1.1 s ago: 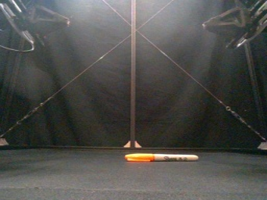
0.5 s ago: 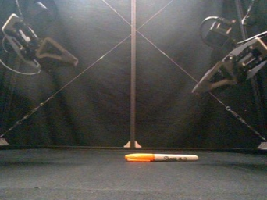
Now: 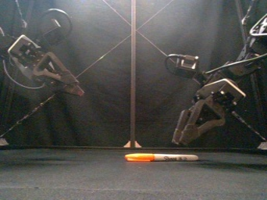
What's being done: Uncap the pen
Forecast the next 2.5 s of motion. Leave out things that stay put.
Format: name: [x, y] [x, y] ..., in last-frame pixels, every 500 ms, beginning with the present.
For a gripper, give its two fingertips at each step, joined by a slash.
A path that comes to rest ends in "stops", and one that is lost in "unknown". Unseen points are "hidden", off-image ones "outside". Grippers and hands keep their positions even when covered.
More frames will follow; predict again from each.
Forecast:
orange-capped marker pen: [161, 157] [159, 155] [152, 141] [140, 119] [139, 118] [137, 114]
robot's left gripper: [78, 84]/[68, 74] [93, 85]/[86, 75] [107, 97]/[102, 90] [116, 107]/[114, 102] [119, 113]/[118, 111] [108, 112]/[107, 111]
robot's right gripper: [189, 126]/[179, 129] [190, 144]/[183, 144] [169, 120]/[168, 121] [162, 110]/[160, 111] [162, 110]/[160, 111] [169, 108]/[168, 109]

